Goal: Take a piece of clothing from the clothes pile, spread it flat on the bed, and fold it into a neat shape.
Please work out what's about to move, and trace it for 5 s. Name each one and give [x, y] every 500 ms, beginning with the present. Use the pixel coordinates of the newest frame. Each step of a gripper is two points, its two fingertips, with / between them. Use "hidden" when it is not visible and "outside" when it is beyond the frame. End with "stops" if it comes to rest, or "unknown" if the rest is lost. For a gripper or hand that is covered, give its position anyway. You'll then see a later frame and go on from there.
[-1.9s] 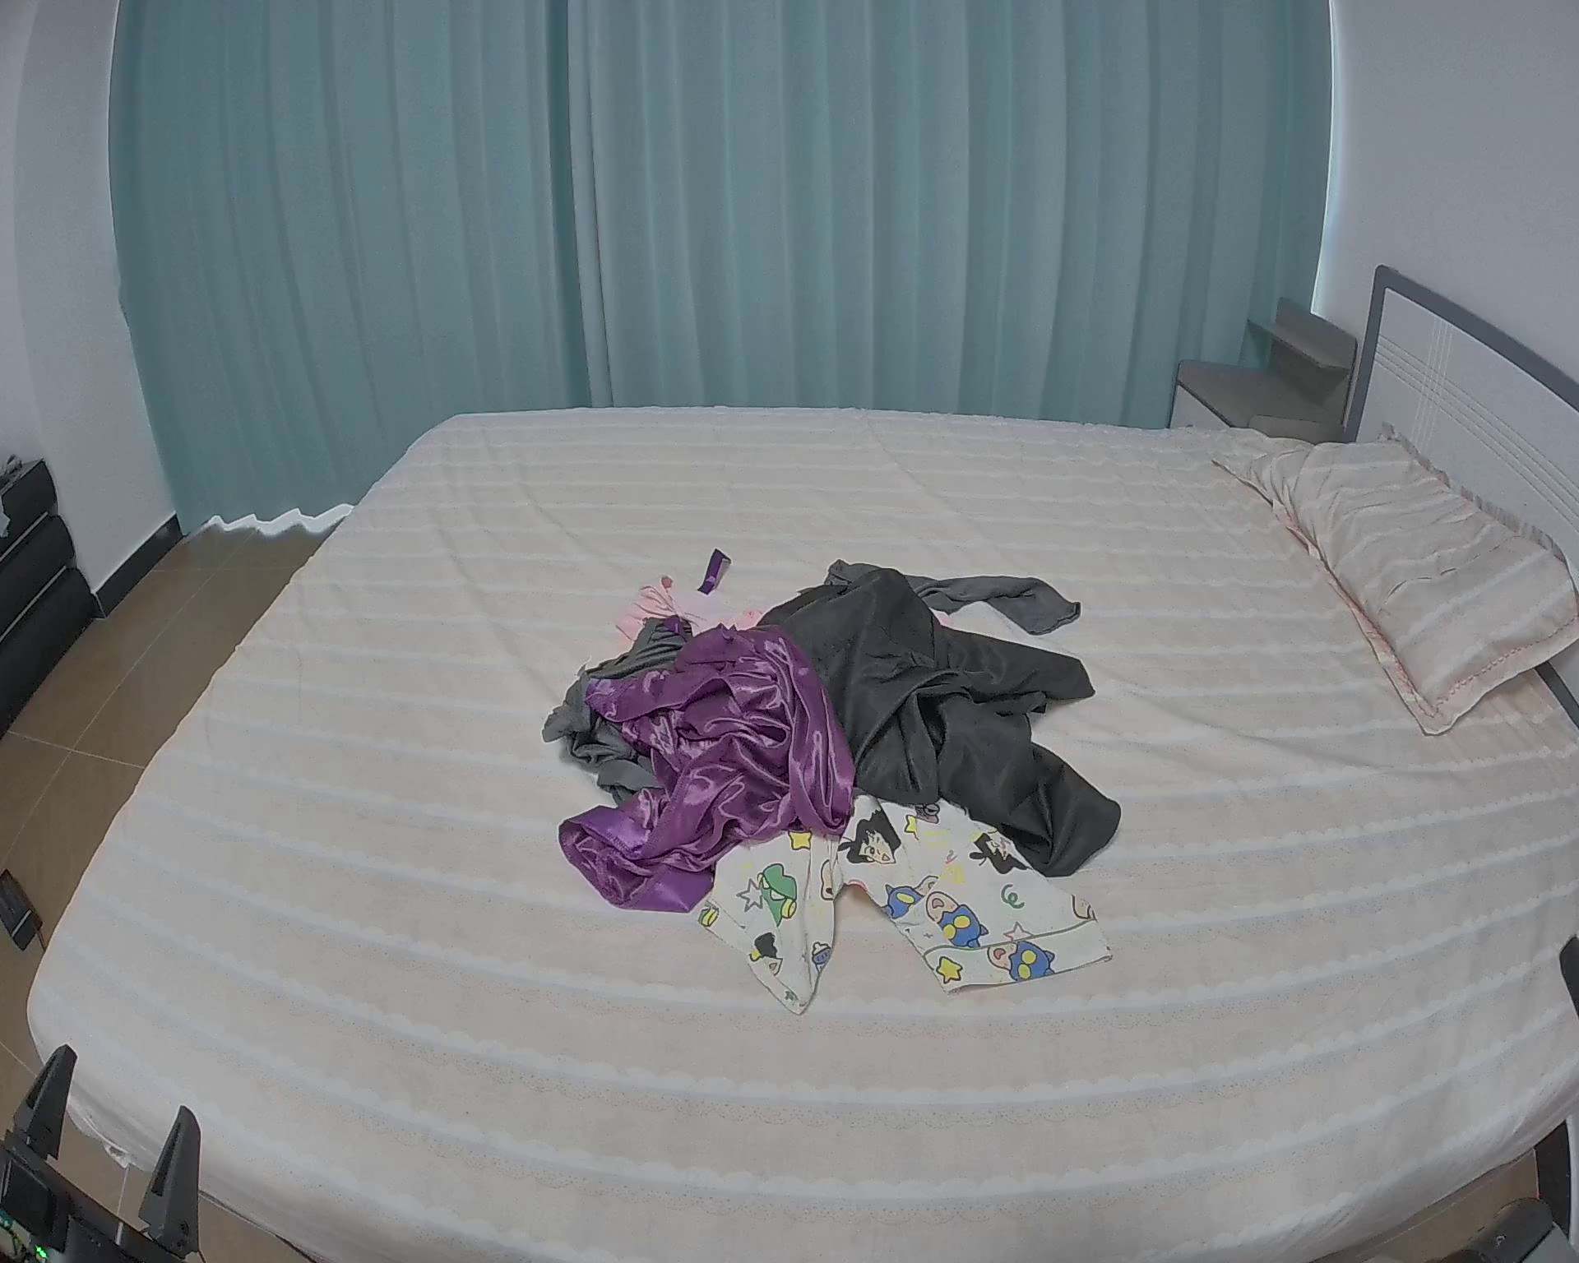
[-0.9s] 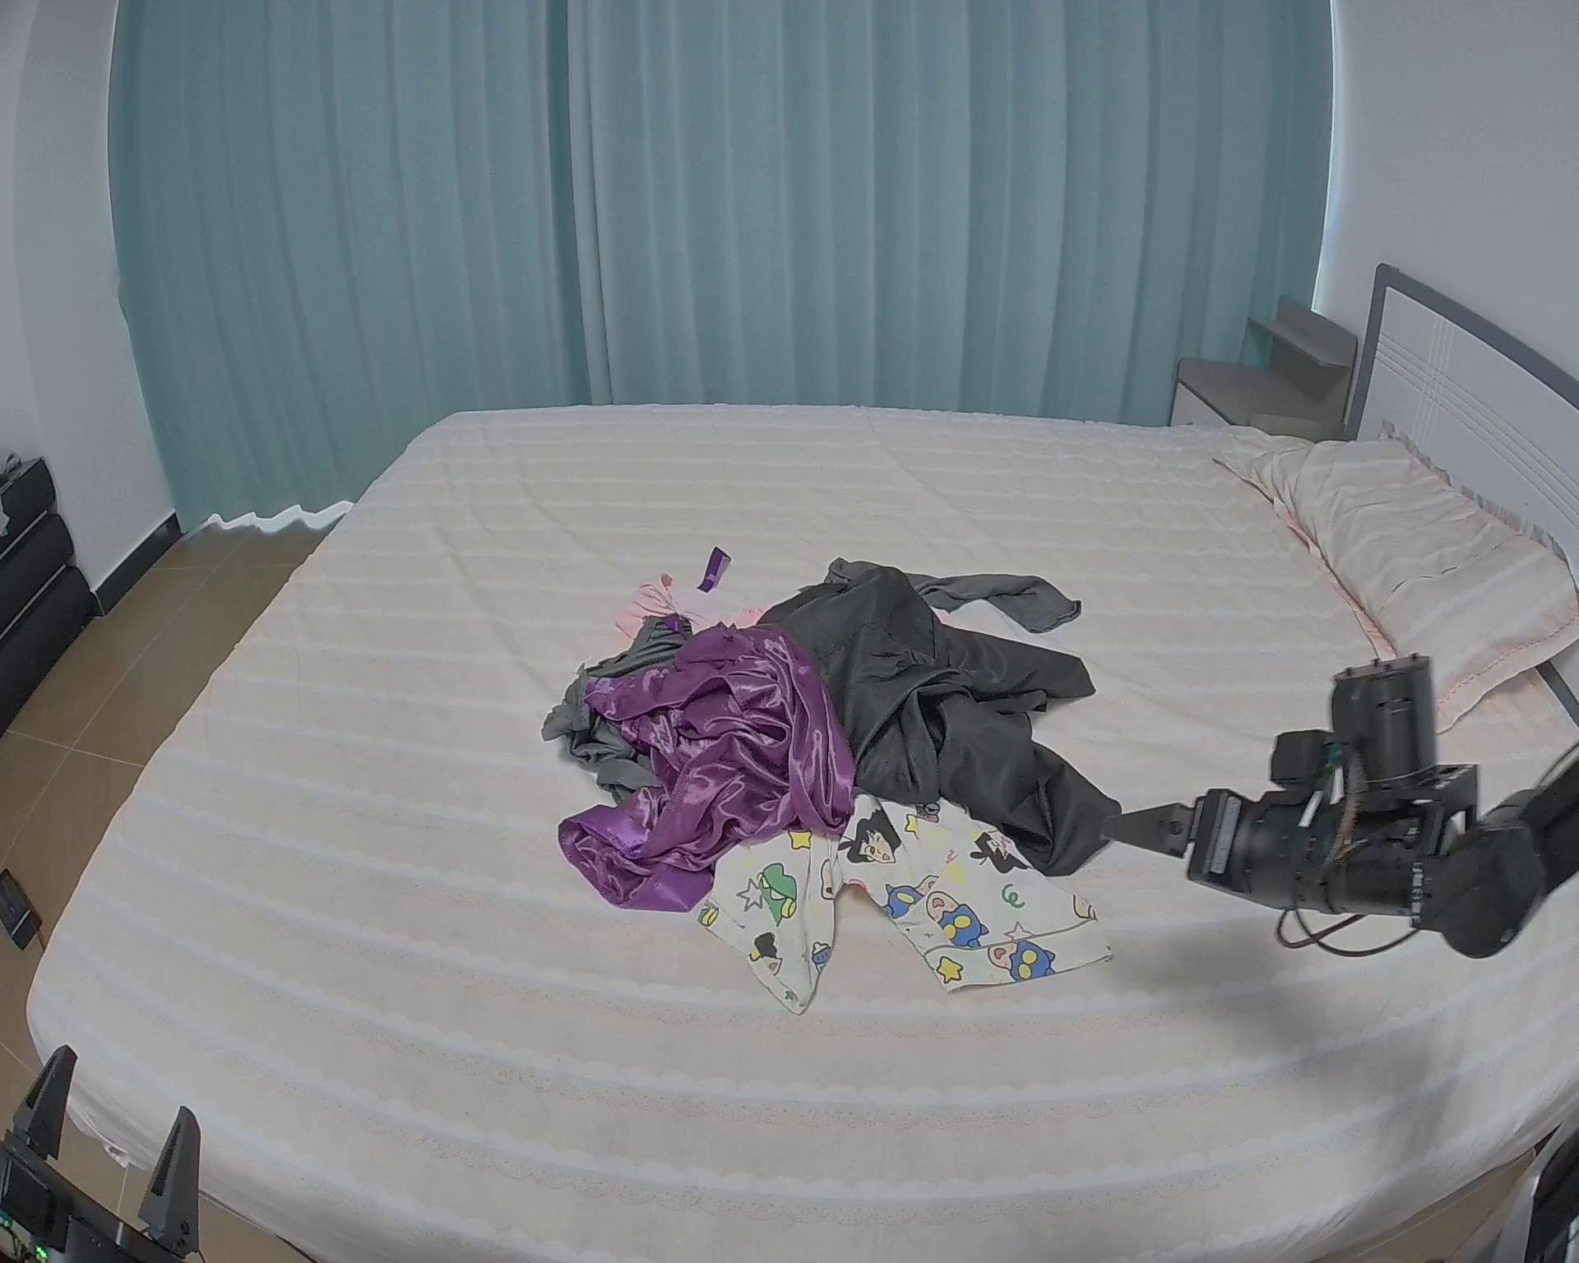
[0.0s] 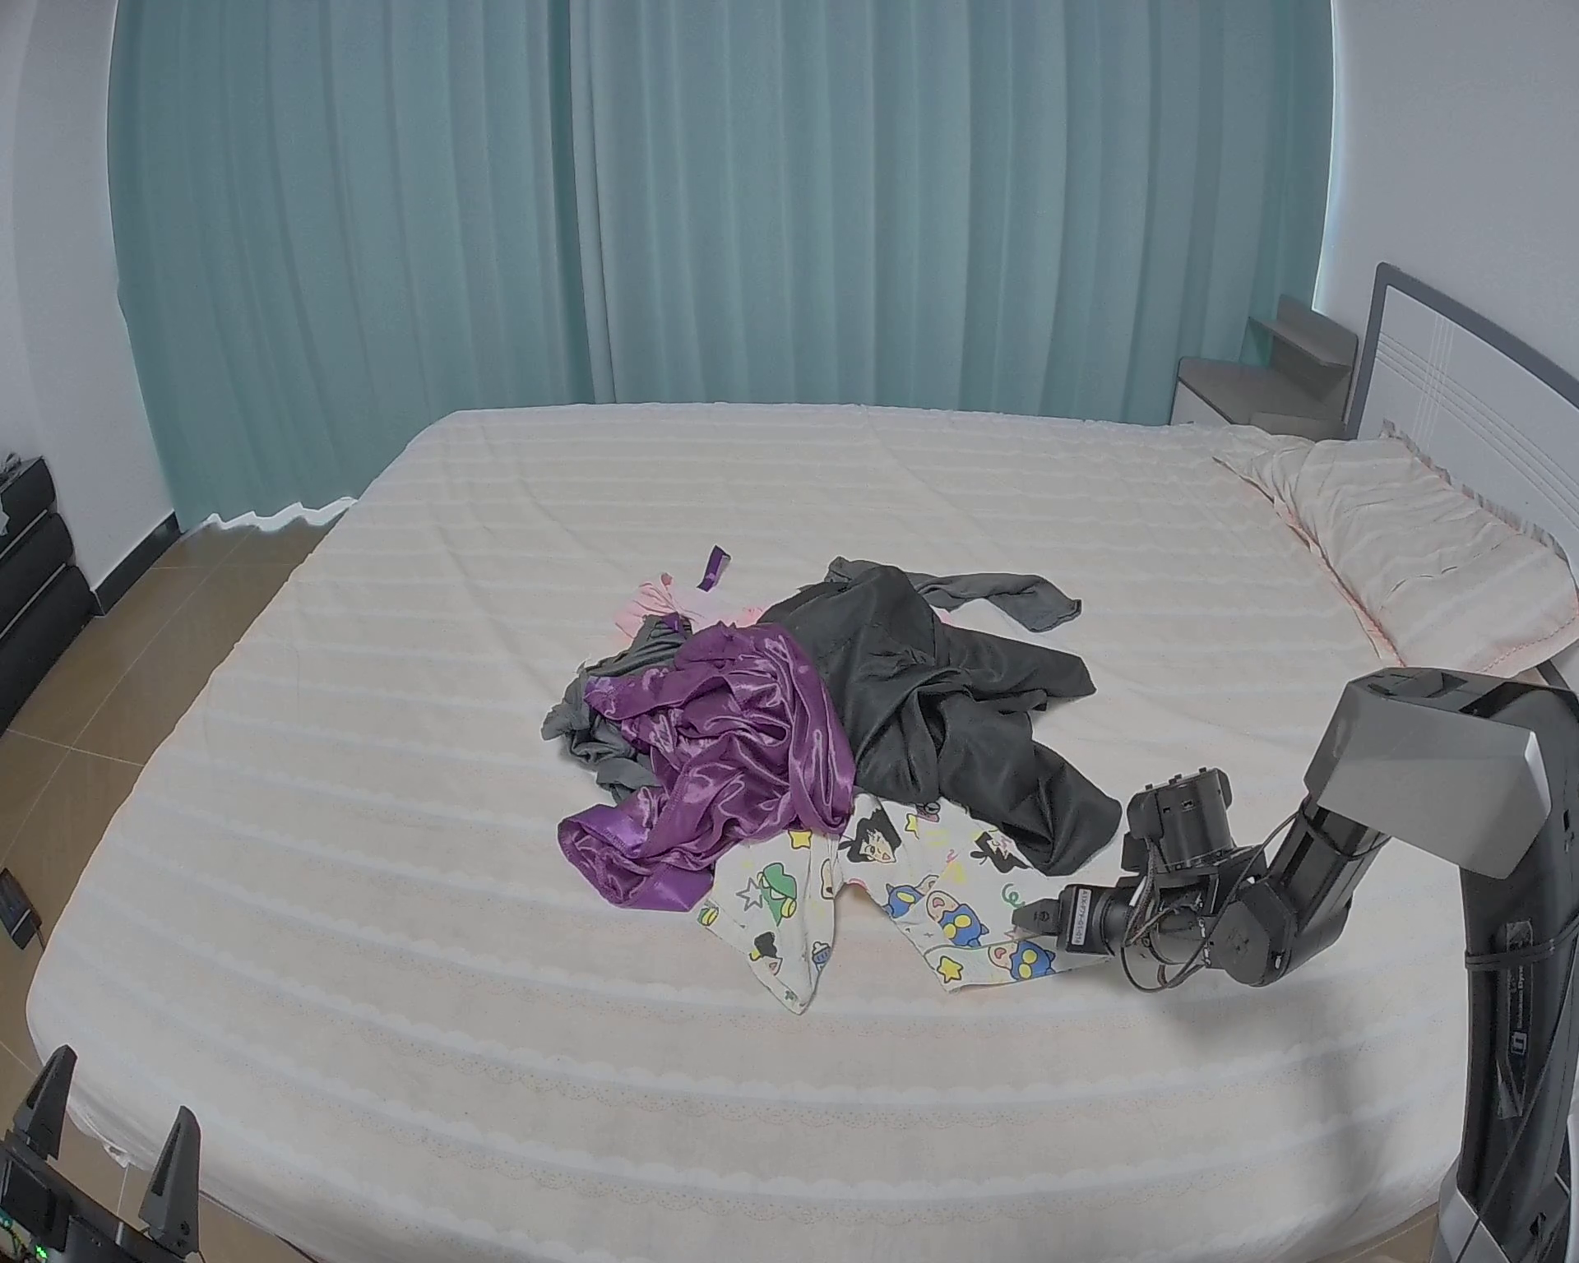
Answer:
white cartoon-print pajama shirt: [883, 873] [883, 873] [881, 873] [878, 873] [896, 879] [939, 909] [981, 926] [1004, 912] [1009, 880] [1015, 854] [1021, 839]
robot's left gripper: [72, 1051]/[184, 1110] [72, 1051]/[184, 1110] [72, 1051]/[184, 1109] [72, 1051]/[184, 1110] [72, 1051]/[184, 1110] [72, 1051]/[185, 1110] [27, 980]/[129, 1064] [171, 850]/[281, 965] [467, 843]/[594, 906] [696, 914]/[827, 928] [754, 879]/[881, 878]
robot's right gripper: [1019, 914]/[1111, 924] [982, 932]/[1076, 933] [962, 959]/[1025, 953] [994, 942]/[1000, 942] [1051, 958]/[1057, 958] [1120, 945]/[1125, 941] [1182, 890]/[1184, 885] [1198, 770]/[1199, 766] [1196, 646]/[1197, 645] [1176, 550]/[1176, 551] [1166, 525]/[1167, 527]

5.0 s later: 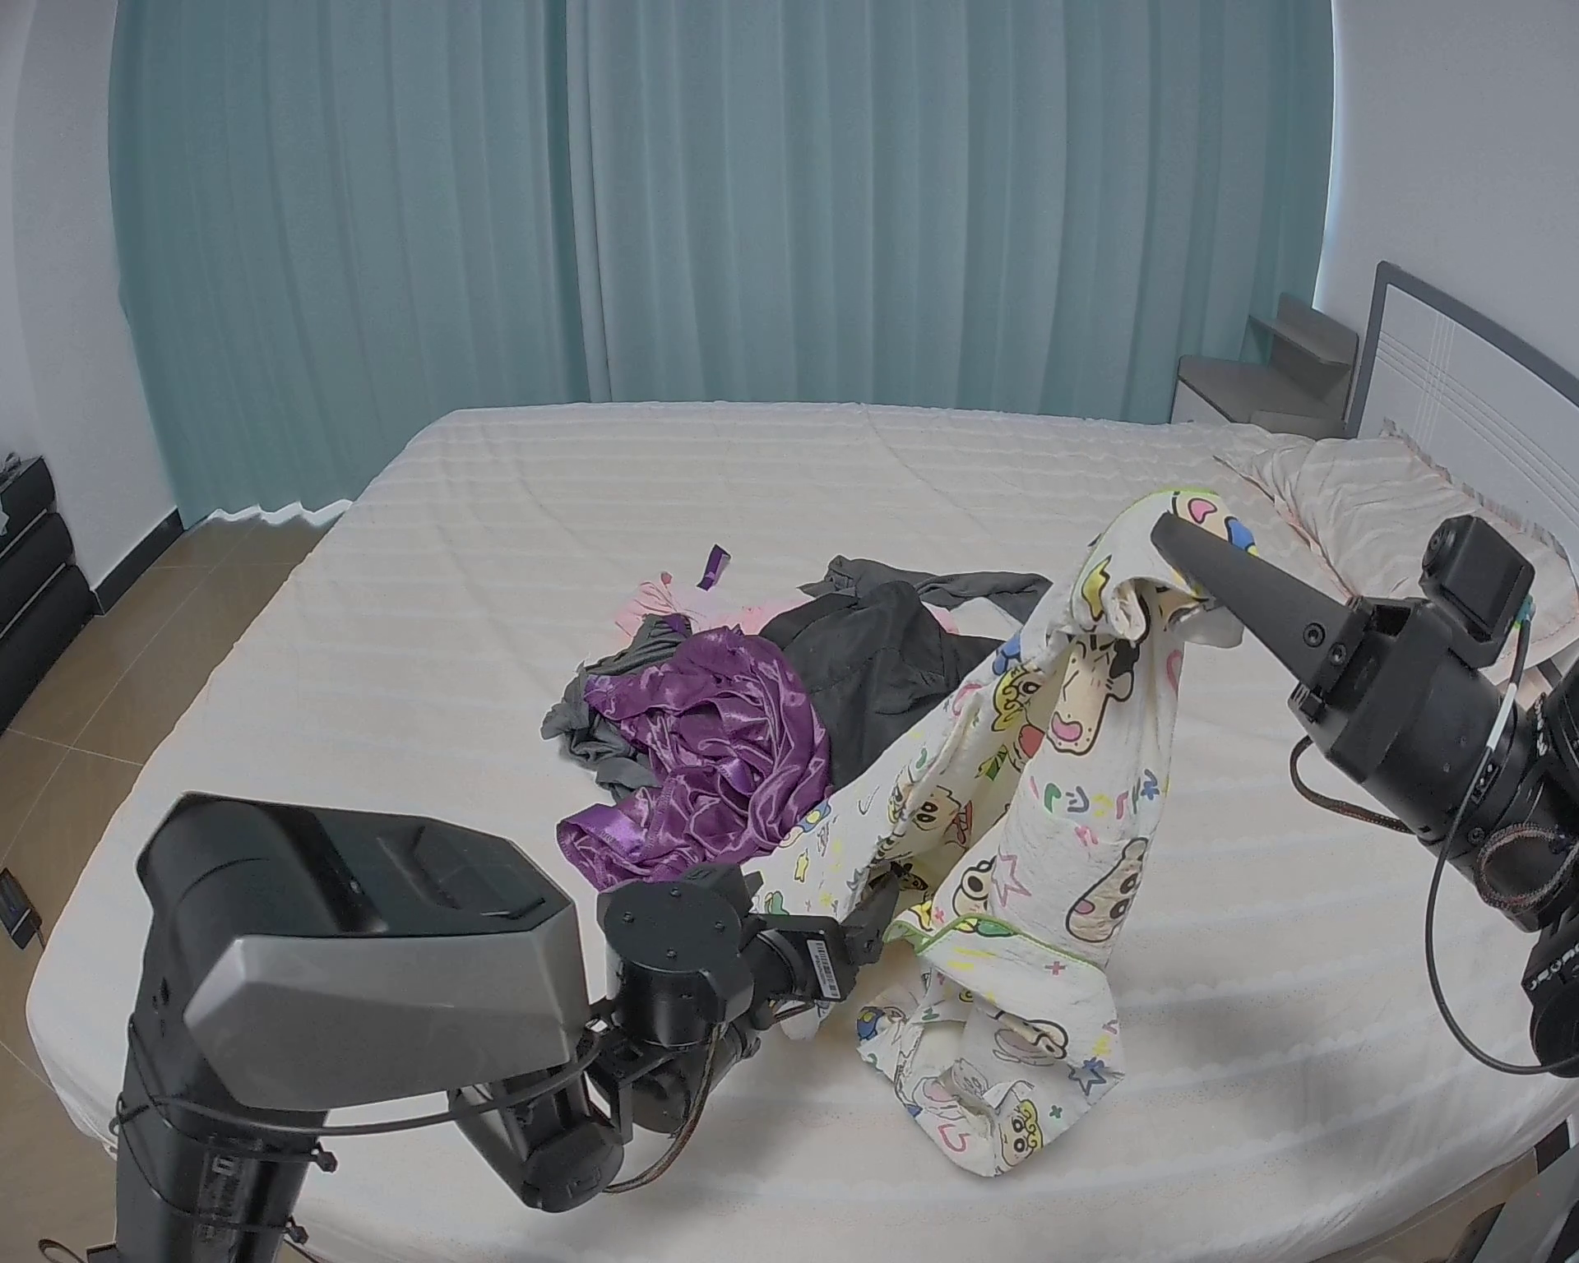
white cartoon-print pajama shirt: [1021, 839] [1021, 819] [1020, 843] [1019, 866] [986, 882] [944, 896] [909, 913] [906, 910] [904, 904] [875, 909] [855, 914]
robot's left gripper: [754, 879]/[881, 878] [725, 912]/[838, 902] [751, 932]/[759, 931] [669, 830]/[674, 828] [521, 586]/[527, 582] [548, 697]/[553, 693] [639, 746]/[644, 743] [644, 760]/[649, 756] [641, 750]/[646, 746] [641, 743]/[646, 738] [637, 735]/[642, 731]
robot's right gripper: [1166, 525]/[1167, 527] [1181, 482]/[1181, 485] [1197, 525]/[1198, 528] [1227, 563]/[1229, 566] [1261, 383]/[1262, 390] [1214, 583]/[1215, 588] [1119, 721]/[1120, 725] [1115, 732]/[1116, 736] [1116, 733]/[1117, 738] [1115, 732]/[1117, 736] [1121, 722]/[1123, 726]

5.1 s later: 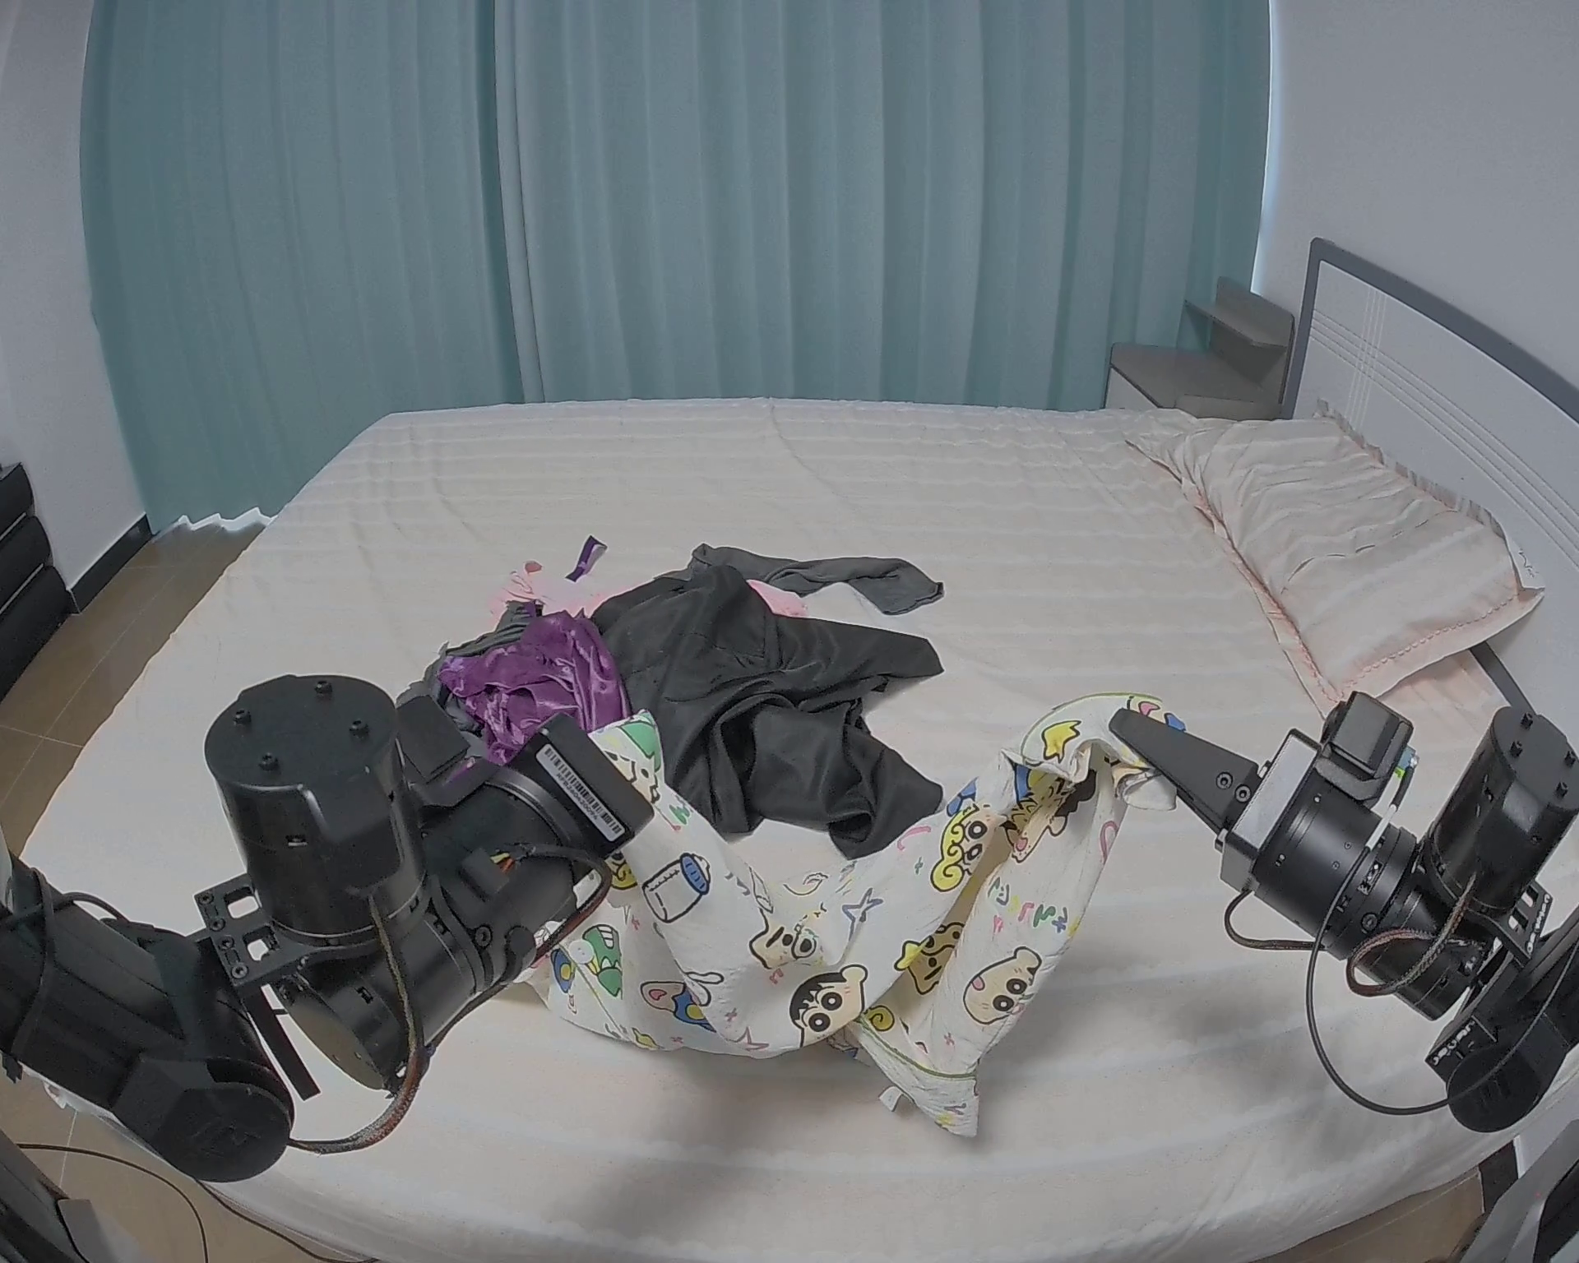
white cartoon-print pajama shirt: [851, 915] [834, 914] [817, 910] [813, 923] [811, 924] [811, 891] [815, 836] [815, 769] [828, 692] [843, 707] [866, 764]
robot's left gripper: [637, 736]/[642, 732] [631, 738]/[635, 733] [615, 710]/[619, 705] [616, 711]/[620, 707] [615, 710]/[619, 705] [585, 674]/[589, 669] [491, 583]/[495, 577] [349, 469]/[352, 462] [281, 436]/[283, 428] [316, 495]/[319, 488] [451, 579]/[454, 572]
robot's right gripper: [1121, 721]/[1123, 726] [1125, 718]/[1126, 723] [1123, 720]/[1125, 724] [1119, 724]/[1121, 729] [1121, 724]/[1123, 728] [1127, 718]/[1128, 723] [1166, 629]/[1167, 633] [1305, 473]/[1302, 478] [1401, 285]/[1397, 293] [1325, 279]/[1323, 287] [1223, 368]/[1224, 374]

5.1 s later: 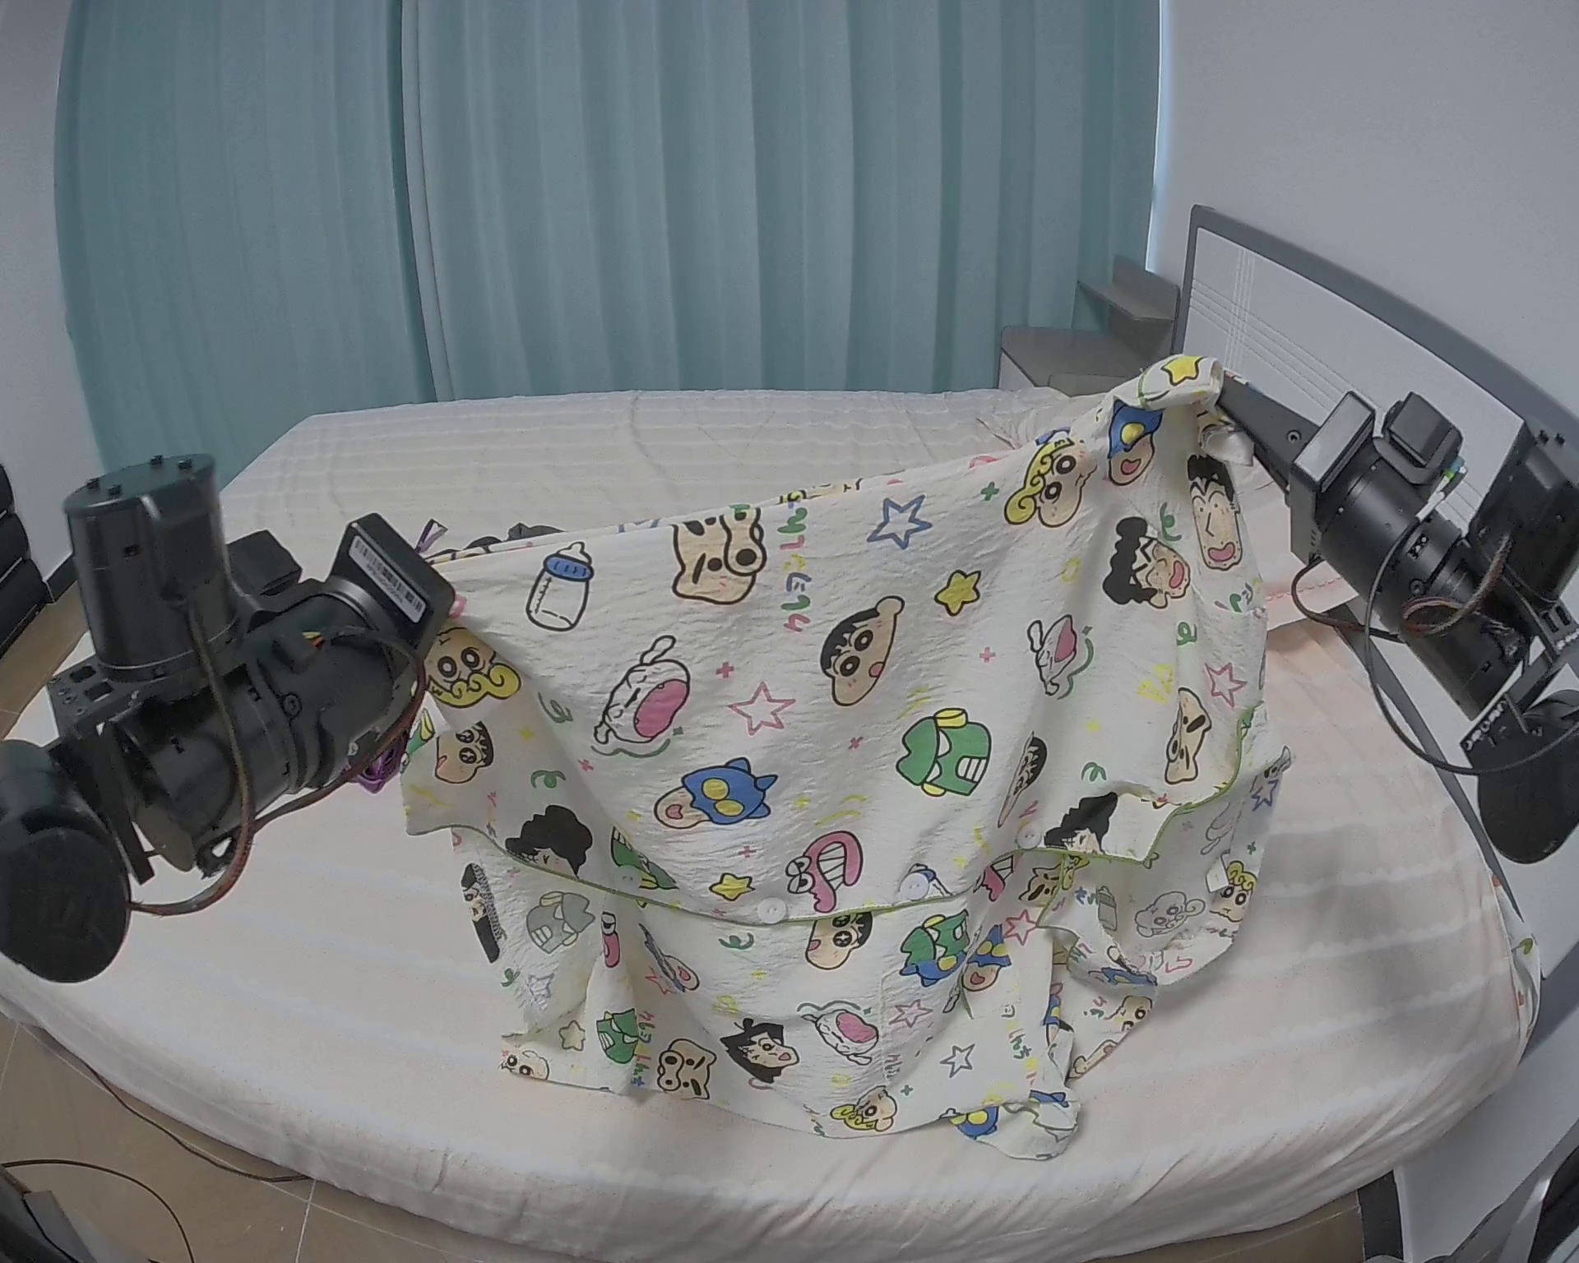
white cartoon-print pajama shirt: [871, 775] [873, 849] [859, 898] [851, 947] stops
robot's left gripper: [468, 584]/[472, 578] [554, 645]/[558, 641] [598, 715]/[601, 710] [543, 763]/[603, 676] [492, 758]/[552, 676] [454, 821]/[506, 717] [459, 873]/[499, 753] [458, 902]/[499, 783] [459, 907]/[499, 789] stops
robot's right gripper: [1210, 383]/[1211, 390] [1163, 477]/[1165, 482] [1129, 556]/[1131, 561] [1084, 559]/[1132, 628] [1097, 675]/[1152, 734] [1164, 795]/[1226, 834] [1159, 864]/[1231, 883] [1114, 875]/[1194, 885] [1154, 861]/[1233, 873] [1113, 886]/[1200, 879] [1127, 892]/[1149, 890]

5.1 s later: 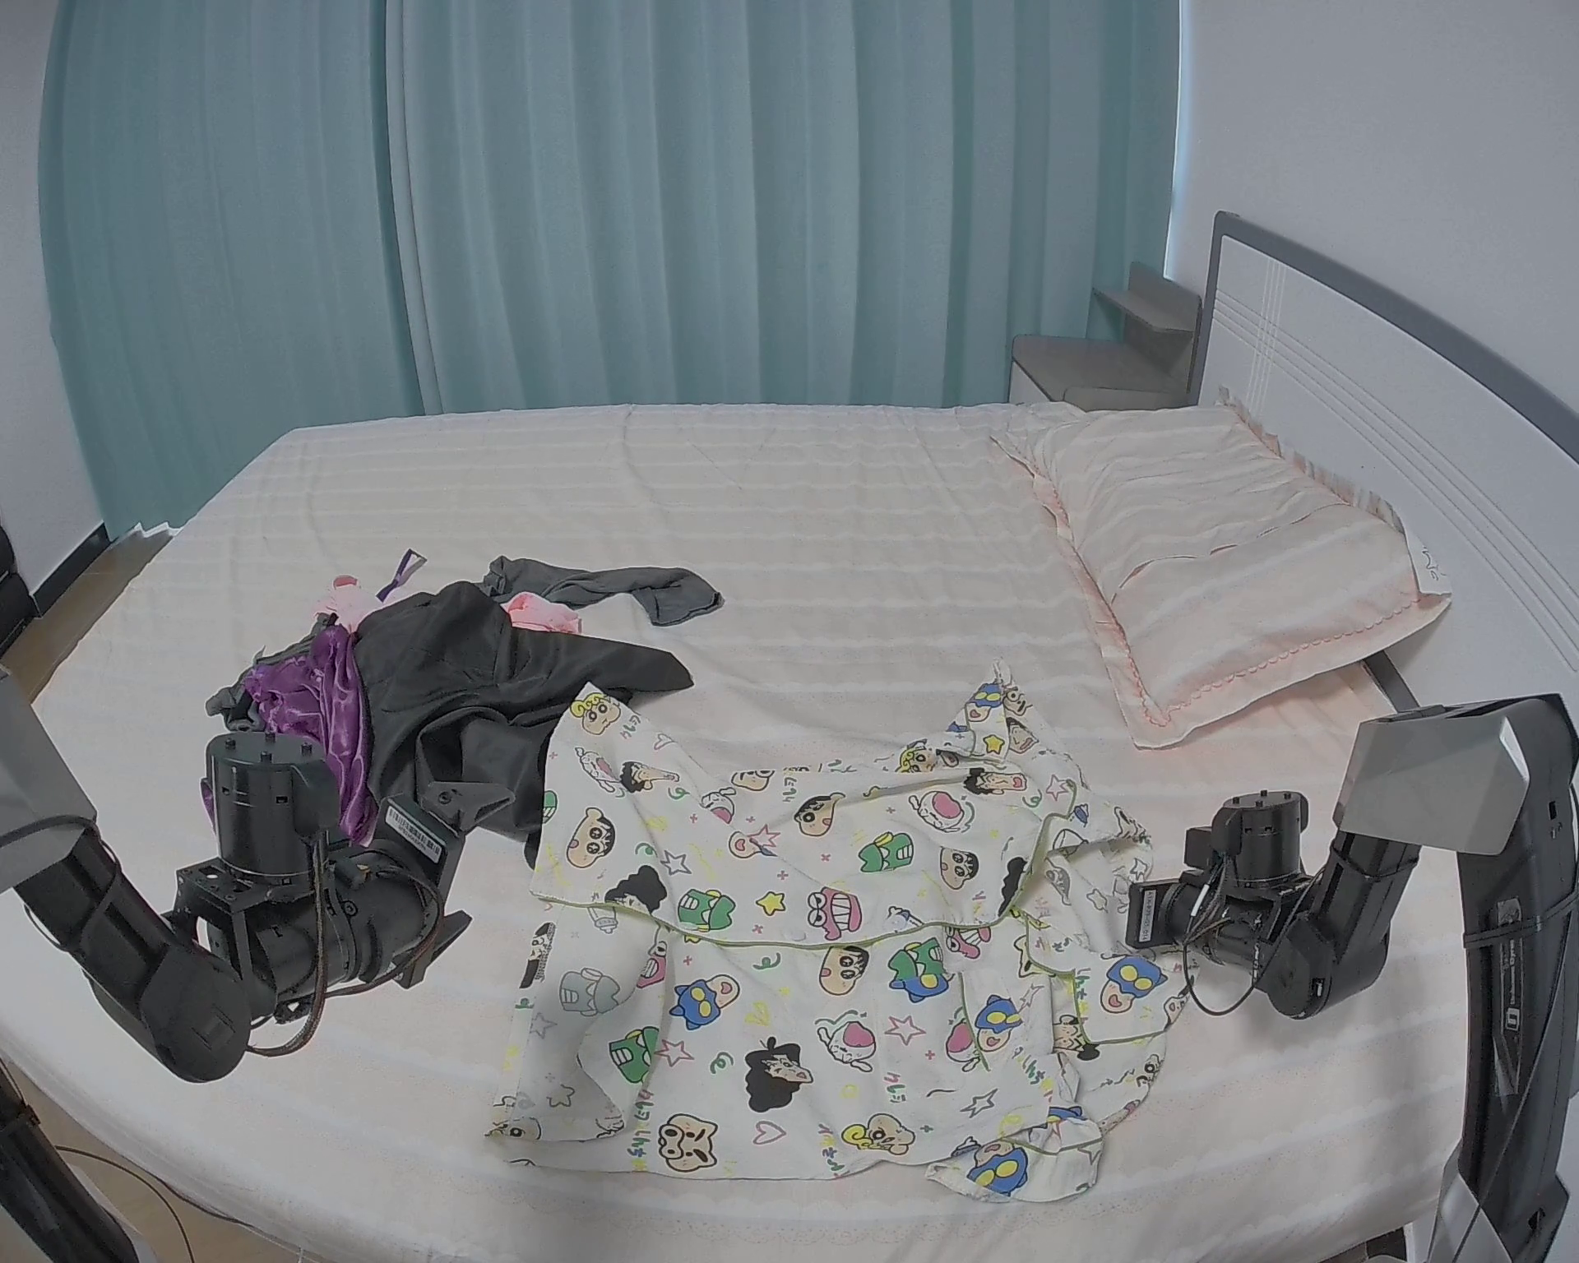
white cartoon-print pajama shirt: [851, 950] [860, 948] [877, 947] [885, 949] [886, 940] [882, 903] [881, 886] stops
robot's left gripper: [466, 913]/[506, 798] [469, 920]/[510, 806] [475, 929]/[518, 817] [490, 950]/[537, 840] [507, 981]/[556, 871] [514, 997]/[563, 887] [515, 998]/[565, 889] [514, 998]/[564, 889] [514, 999]/[564, 890] [514, 1001]/[565, 893] [516, 1018]/[574, 917]
robot's right gripper: [1135, 889]/[1141, 889] [1195, 871]/[1199, 871] [1253, 864]/[1257, 865] [1243, 844]/[1299, 856] [1226, 871]/[1296, 913] [1153, 969]/[1226, 1009] [1089, 960]/[1166, 996] [1136, 966]/[1139, 968] [1216, 915]/[1219, 916] [1242, 880]/[1249, 883] [1209, 908]/[1286, 938]

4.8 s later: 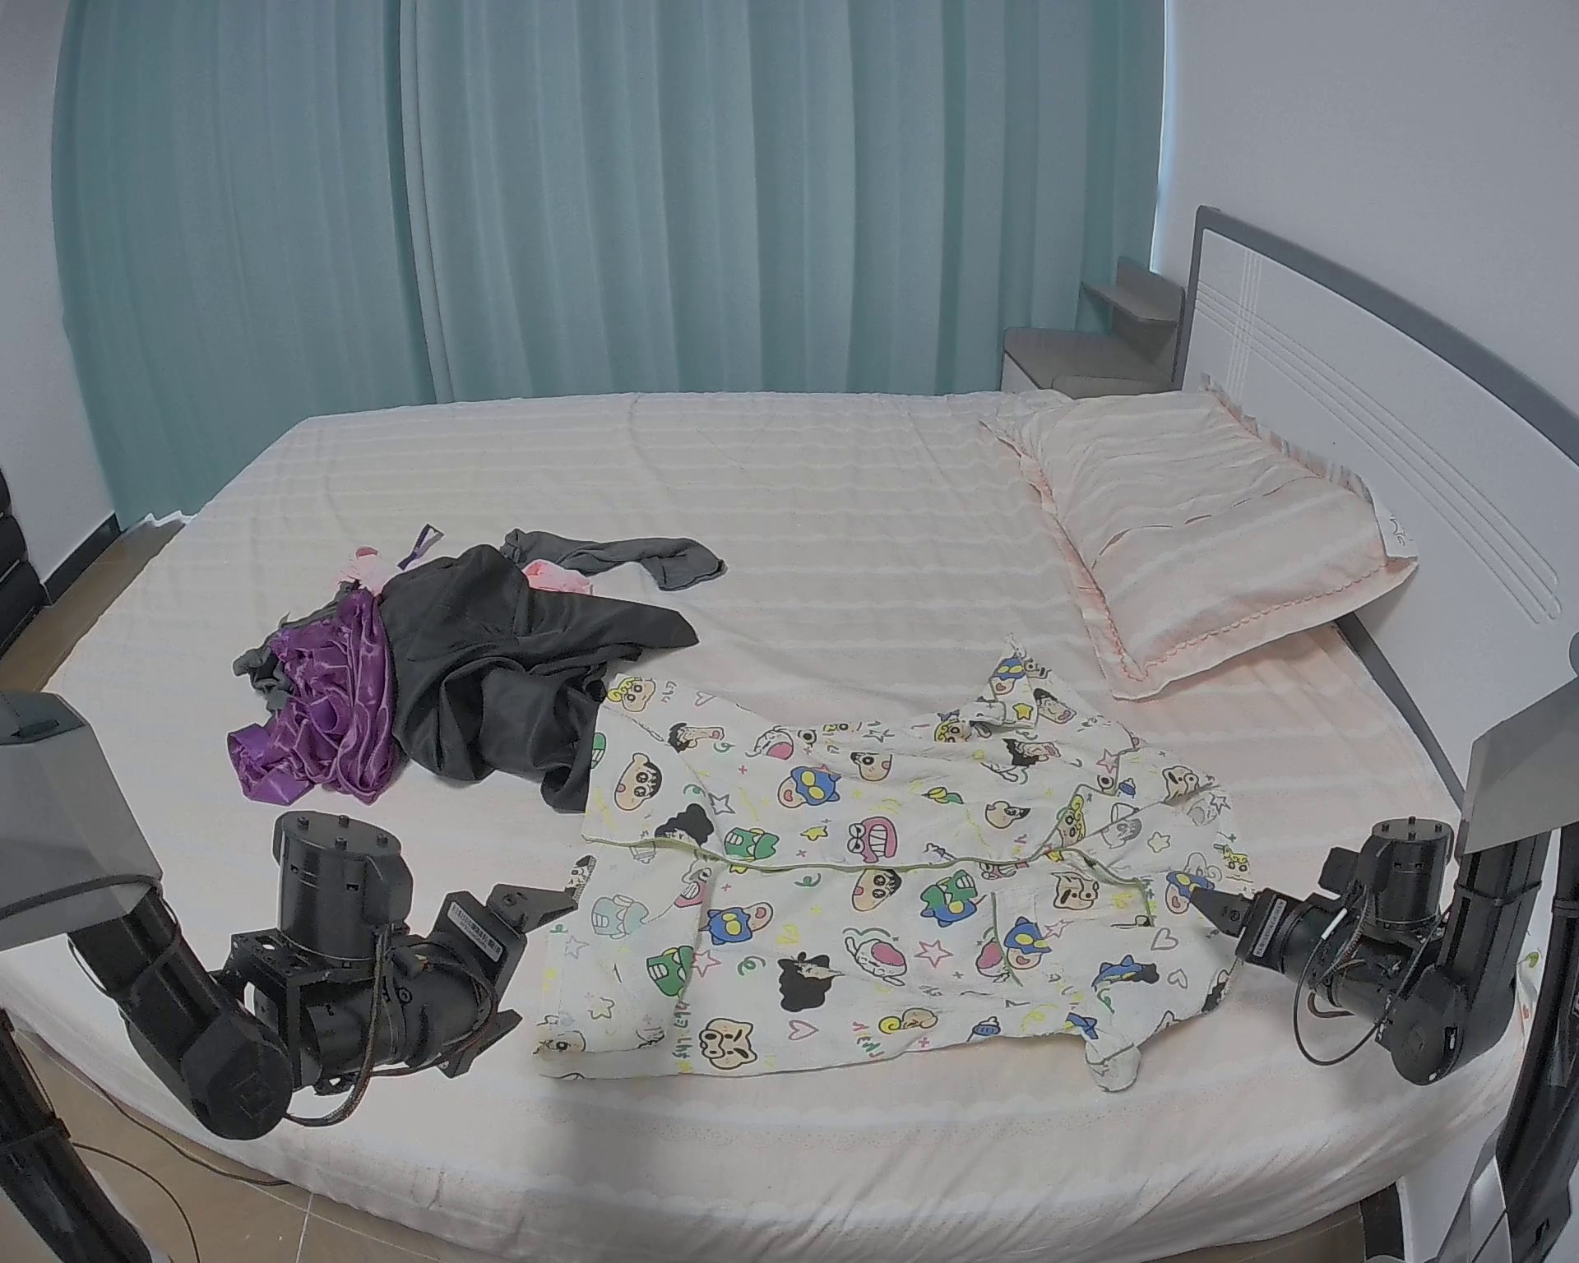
robot's left gripper: [516, 1011]/[569, 905] [519, 1027]/[579, 929] [537, 925]/[591, 824] [593, 943]/[675, 874] [633, 971]/[723, 909] [609, 983]/[694, 914] [639, 962]/[665, 943] [612, 910]/[615, 907] [567, 854]/[571, 851] [548, 850]/[551, 847] [488, 868]/[550, 802]
robot's right gripper: [1200, 893]/[1271, 918] [1222, 916]/[1298, 951] [1201, 905]/[1278, 941] [1178, 910]/[1256, 947] [1176, 912]/[1254, 949] [1174, 918]/[1253, 953] [1174, 919]/[1253, 955] [1173, 920]/[1252, 955] [1174, 920]/[1253, 955] [1172, 920]/[1252, 955] [1162, 958]/[1243, 991]

